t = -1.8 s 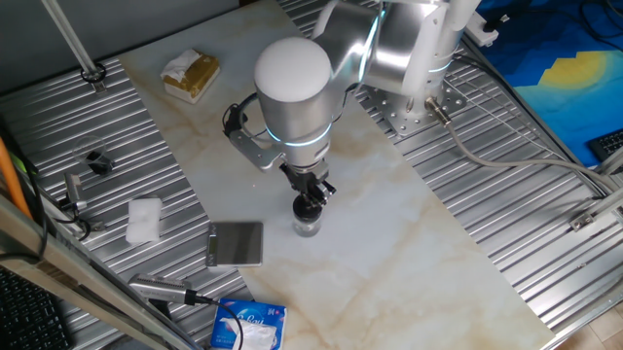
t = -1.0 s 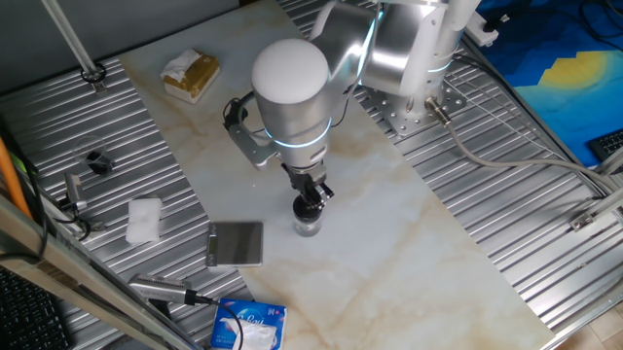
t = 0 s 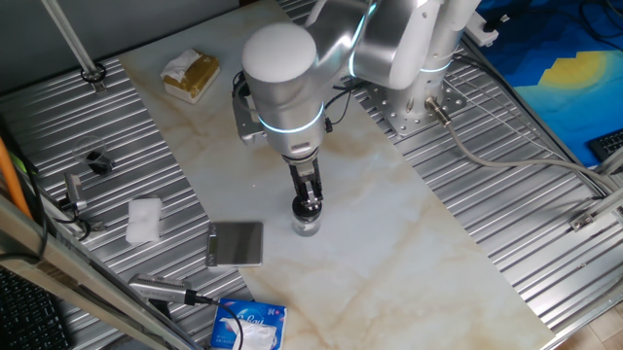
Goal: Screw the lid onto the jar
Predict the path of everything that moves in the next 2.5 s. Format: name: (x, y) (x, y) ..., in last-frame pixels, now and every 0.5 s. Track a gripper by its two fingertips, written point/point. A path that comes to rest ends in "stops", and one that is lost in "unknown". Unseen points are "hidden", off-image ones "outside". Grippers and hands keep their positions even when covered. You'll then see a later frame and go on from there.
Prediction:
gripper: (312, 203)/(310, 194) (313, 203)/(310, 194) (316, 206)/(306, 191) (326, 208)/(300, 185) stops

